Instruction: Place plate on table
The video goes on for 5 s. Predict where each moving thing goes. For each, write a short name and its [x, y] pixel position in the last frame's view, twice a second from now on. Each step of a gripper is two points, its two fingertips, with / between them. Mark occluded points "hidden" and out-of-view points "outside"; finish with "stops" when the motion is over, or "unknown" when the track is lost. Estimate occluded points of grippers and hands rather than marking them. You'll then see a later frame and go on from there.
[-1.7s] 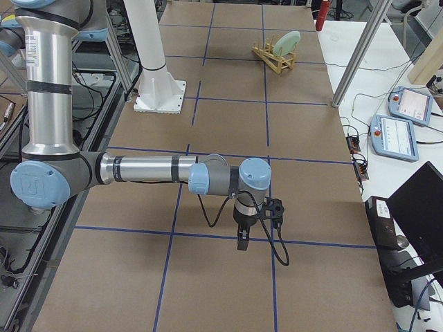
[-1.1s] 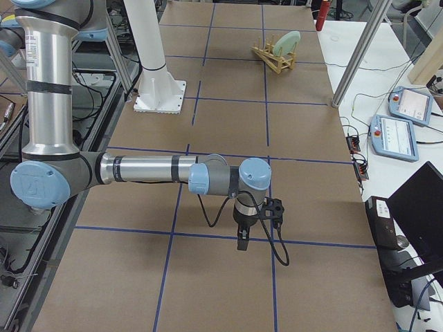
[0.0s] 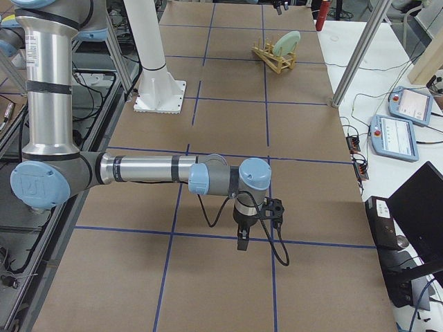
pale green plate: [287, 44] [287, 44] [287, 44] [286, 44] [285, 44] [284, 45] [284, 37] [284, 29] [283, 25] [275, 34] [267, 42]
right gripper: [280, 15]/[287, 10] [281, 23]/[289, 18] [283, 32]/[292, 27] [285, 36]/[292, 31] [287, 35]/[292, 32] [289, 34]/[291, 32] [288, 25]/[290, 23] [288, 15]/[290, 14] [285, 12]/[287, 10] [277, 25]/[279, 23] [269, 38]/[270, 36]

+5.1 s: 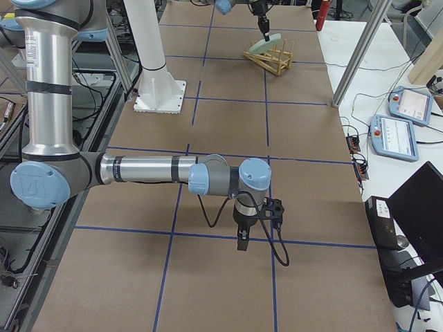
pale green plate: [265, 44] [254, 61] [249, 70] [247, 74] [246, 79] stops
right gripper: [267, 41]/[268, 39] [252, 65]/[252, 63] [247, 71]/[247, 69] [250, 66]/[248, 63] [252, 61]/[249, 58] outside outside outside outside outside outside

